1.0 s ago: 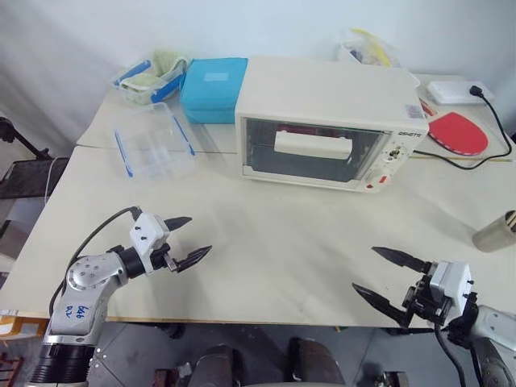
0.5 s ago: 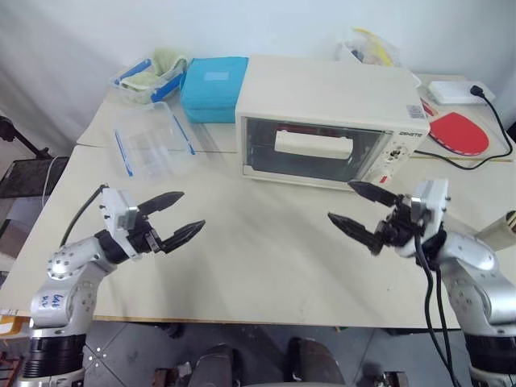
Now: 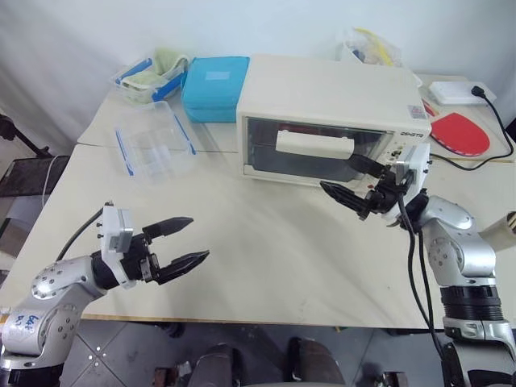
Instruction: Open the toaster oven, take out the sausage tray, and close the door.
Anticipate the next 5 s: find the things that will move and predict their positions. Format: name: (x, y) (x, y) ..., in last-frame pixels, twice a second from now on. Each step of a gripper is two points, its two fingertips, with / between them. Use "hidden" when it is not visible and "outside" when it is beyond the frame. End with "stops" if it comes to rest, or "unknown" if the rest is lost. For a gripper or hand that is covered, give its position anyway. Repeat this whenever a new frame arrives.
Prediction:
glass oven door with white handle: (310, 152) (310, 164) (310, 172) (315, 188) (311, 206) (302, 213) (298, 211) (294, 211) stops
metal baking tray: (310, 135) (310, 135) (310, 135) (321, 137) (323, 137) (316, 136) (311, 135) (307, 134) (306, 134) (306, 146) (306, 167)
red sausage: (298, 130) (298, 130) (298, 130) (310, 130) (312, 131) (305, 130) (301, 129) (295, 128) (294, 128) (295, 142) (295, 164)
split red sausage: (333, 134) (333, 134) (333, 134) (345, 136) (346, 136) (339, 135) (335, 133) (329, 132) (328, 132) (329, 145) (330, 167)
left gripper: (193, 219)/(210, 252) (186, 206)/(204, 234) (239, 148)/(240, 152) (258, 161)/(260, 165) (270, 186)/(271, 189) (262, 206)/(266, 212) (211, 198)/(232, 221) (204, 193)/(229, 221) (232, 156)/(255, 183) (241, 139)/(263, 162) (237, 148)/(257, 166)
right gripper: (343, 156)/(320, 182) (340, 177)/(316, 210) (336, 185)/(315, 226) (348, 206)/(328, 244) (390, 228)/(362, 261) (387, 193)/(356, 222) (320, 151)/(309, 165) (299, 137)/(296, 151) (292, 139)/(292, 147) (291, 156)/(292, 162) (292, 181)/(293, 188)

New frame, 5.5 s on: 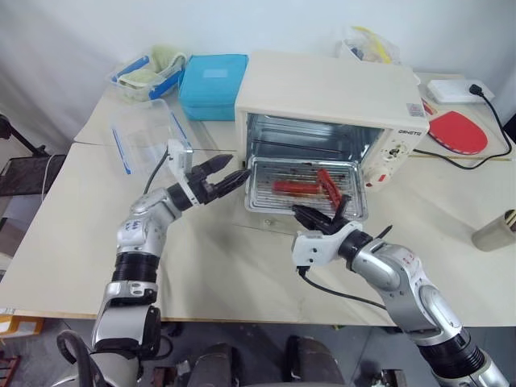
glass oven door with white handle: (294, 210) (298, 211) (300, 212) (298, 212) (300, 212) (300, 213) (301, 212) (315, 162) (322, 151) (329, 152) (339, 154)
metal baking tray: (306, 188) (290, 186) (276, 189) (256, 195) (229, 206) (179, 218) (156, 220) (169, 222) (229, 231) (278, 237) (305, 244)
red sausage: (296, 187) (281, 188) (267, 192) (251, 201) (226, 211) (177, 222) (155, 223) (166, 225) (218, 232) (267, 236) (300, 242)
split red sausage: (331, 189) (314, 186) (299, 188) (279, 190) (252, 198) (202, 202) (179, 200) (193, 205) (248, 222) (302, 239) (341, 255)
left gripper: (233, 156)/(251, 170) (239, 172)/(244, 180) (237, 179)/(234, 185) (219, 190)/(216, 196) (195, 207)/(193, 214) (149, 230)/(149, 236) (129, 236)/(131, 243) (141, 234)/(142, 241) (194, 229)/(192, 237) (244, 225)/(240, 231) (278, 223)/(273, 228)
right gripper: (292, 206)/(293, 214) (280, 207)/(283, 215) (272, 211)/(275, 221) (273, 214)/(273, 234) (286, 219)/(284, 244) (350, 229)/(349, 238) (356, 235)/(356, 238) (378, 186)/(376, 190) (396, 226)/(383, 256) (402, 247)/(386, 289) (408, 248)/(390, 290)

